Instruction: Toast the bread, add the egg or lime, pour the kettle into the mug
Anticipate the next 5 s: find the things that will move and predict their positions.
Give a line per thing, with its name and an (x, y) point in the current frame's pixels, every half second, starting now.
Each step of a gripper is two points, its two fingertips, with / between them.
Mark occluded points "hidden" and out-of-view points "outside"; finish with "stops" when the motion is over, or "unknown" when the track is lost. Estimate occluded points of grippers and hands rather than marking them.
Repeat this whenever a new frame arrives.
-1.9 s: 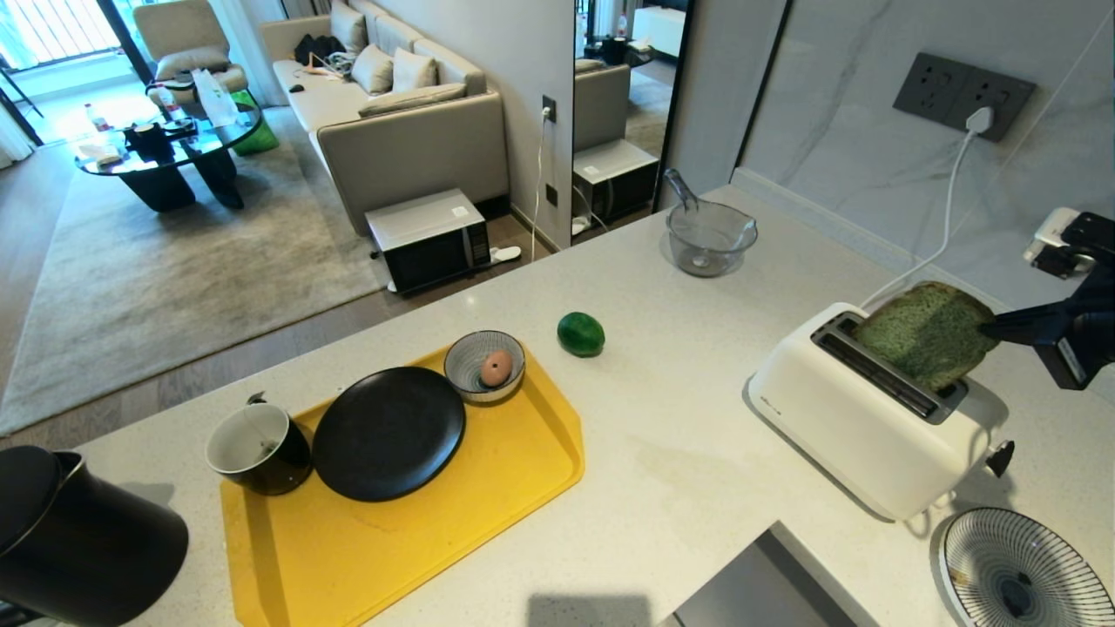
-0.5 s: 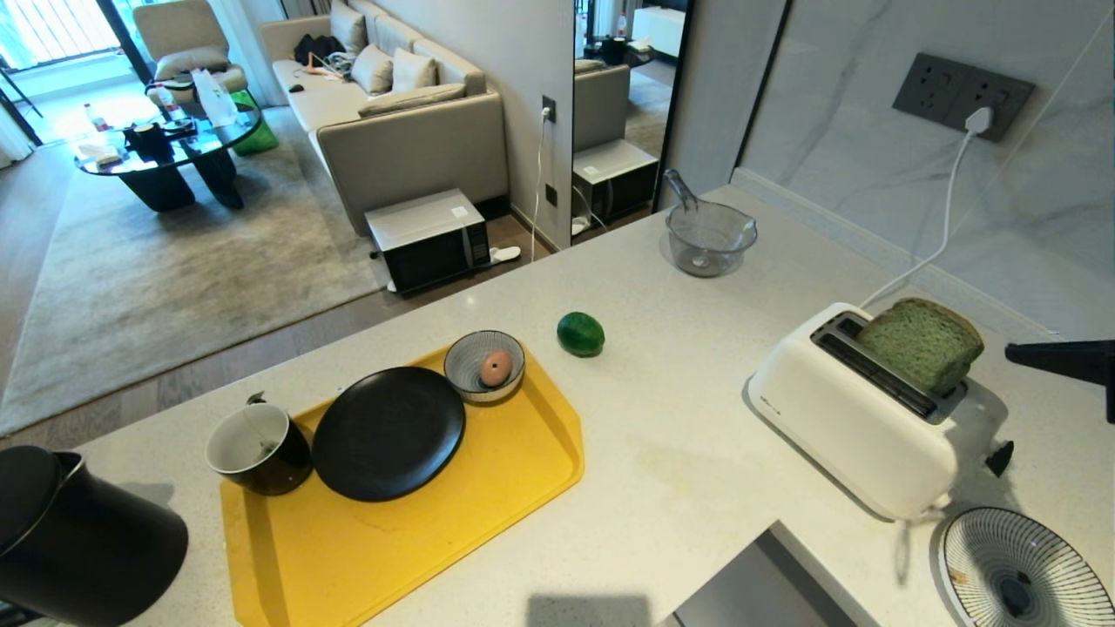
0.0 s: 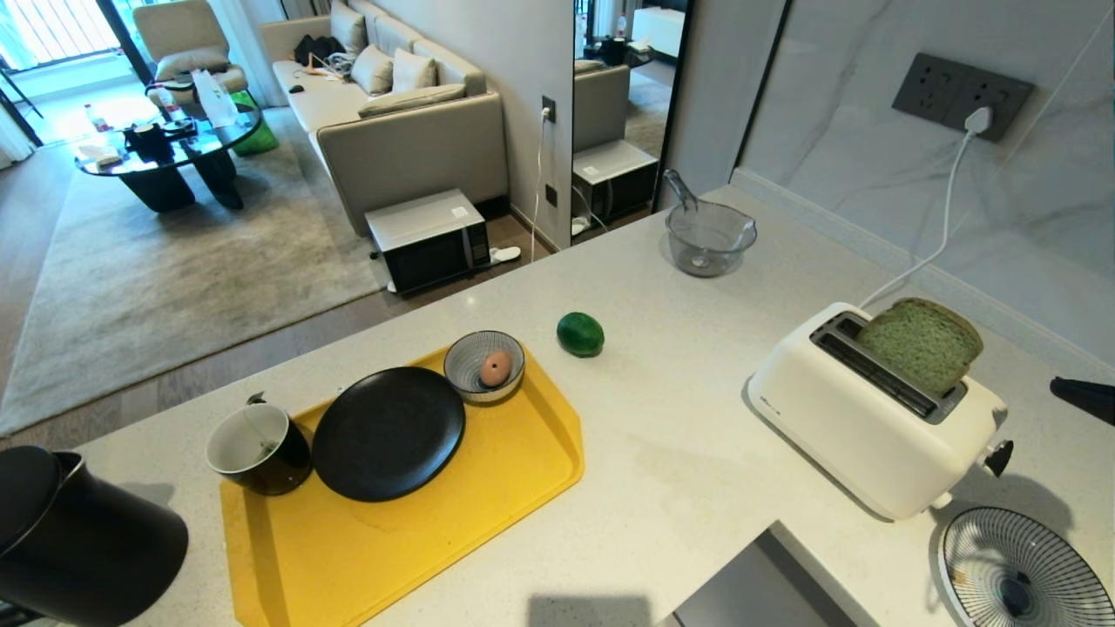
green bread slice: (911, 355) (911, 355) (911, 355) (911, 355) (909, 357) (907, 359) (902, 366) (898, 371) stops
black toaster lever: (1000, 458) (1000, 458) (1000, 458) (1000, 458) (997, 460) (994, 462) (986, 466) (979, 469) (973, 472) stops
robot's right gripper: (1060, 391)/(1061, 390) (1056, 398)/(1058, 397) (1045, 451)/(1046, 451) (1035, 475)/(1036, 474) (1020, 459)/(1021, 459) (999, 458)/(1000, 458) (983, 464)/(984, 464) (974, 469)/(974, 468) (970, 470)/(971, 470) stops

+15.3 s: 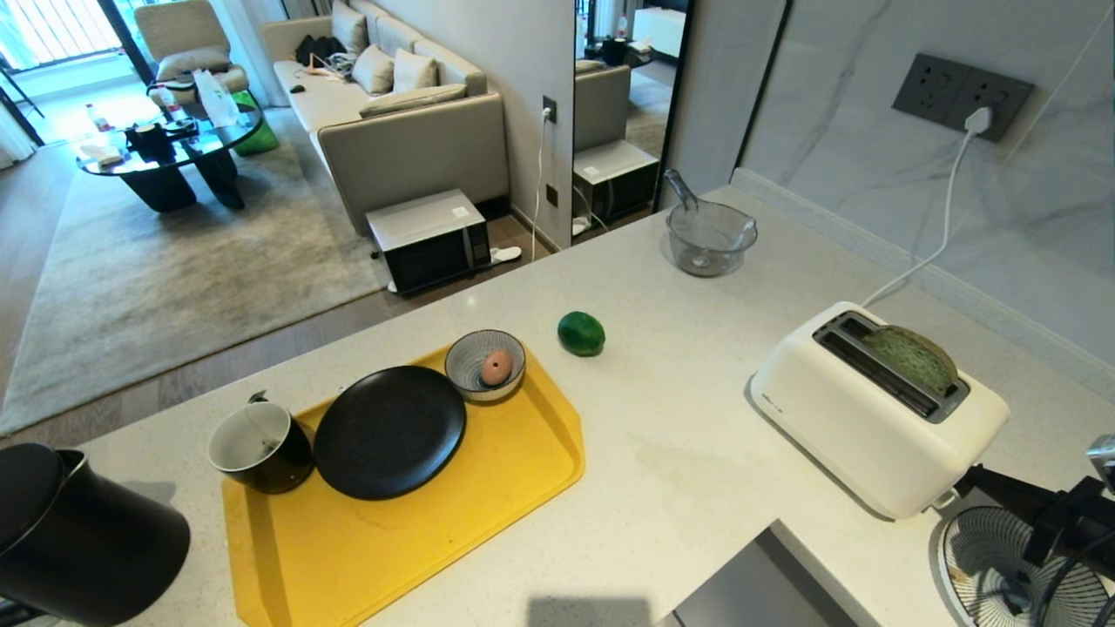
green bread slice: (895, 378) (905, 365) (911, 357) stops
black toaster lever: (969, 479) (987, 465) (998, 458) stops
robot's right gripper: (970, 484)/(970, 484) (1001, 466)/(1002, 465) (1047, 419)/(1048, 419) (1090, 384)/(1091, 384) outside (1113, 321)/(1113, 321) (1091, 317)/(1092, 317) (1055, 329)/(1097, 316) (1049, 315)/outside (985, 314)/(1046, 285) (945, 327)/(1003, 300)

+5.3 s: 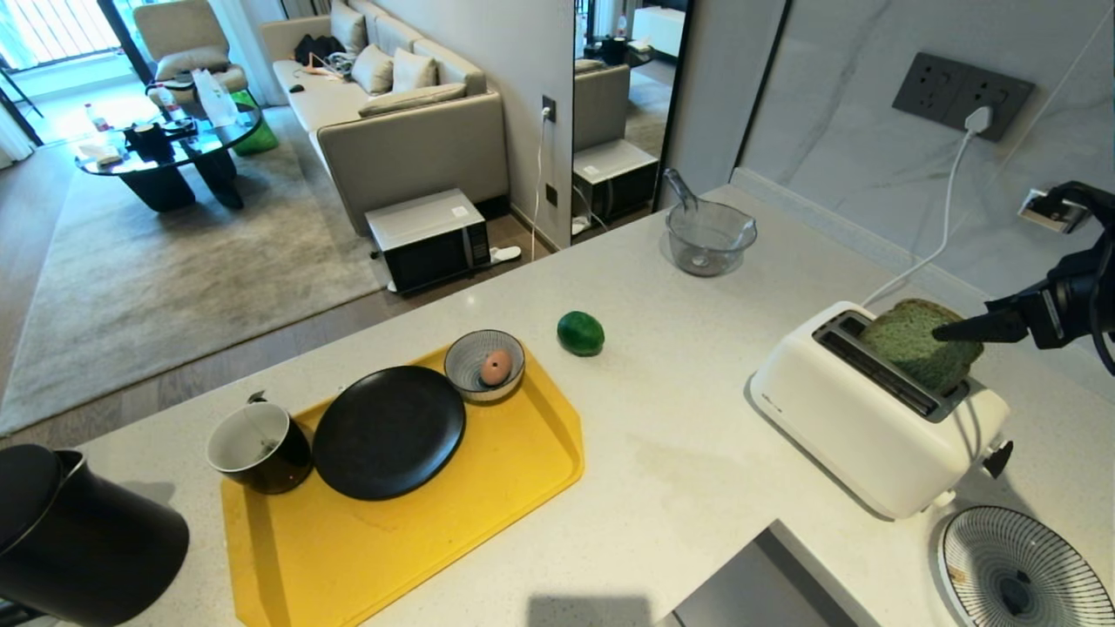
green bread slice: (911, 357) (911, 356) (910, 356) (909, 355) (913, 352) (961, 311) (1049, 277) (1086, 278) (1107, 282) (1113, 282) (1113, 271)
robot's right gripper: (939, 338)/(995, 311) (933, 352)/(987, 325) (928, 354)/(978, 329) (943, 353)/(955, 347) (951, 351)/(953, 350) (1023, 302)/(1025, 301) outside outside outside outside outside

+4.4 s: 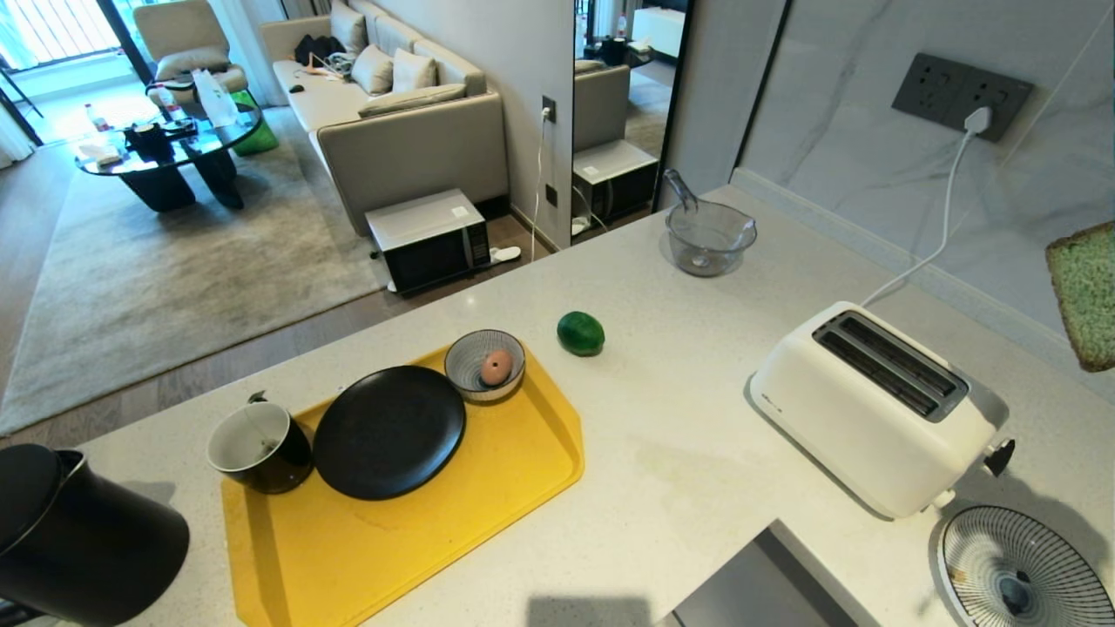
green bread slice: (1113, 284) (1113, 273) (1113, 268) (1113, 270) (1087, 280) (1056, 291) (951, 326) (780, 381) (706, 395) (664, 397) (644, 393)
robot's right gripper: outside outside outside outside outside outside (1025, 336)/(1026, 335) (810, 373)/(813, 373) (726, 388)/(729, 389) (675, 393)/(678, 394) (648, 383)/(651, 384)

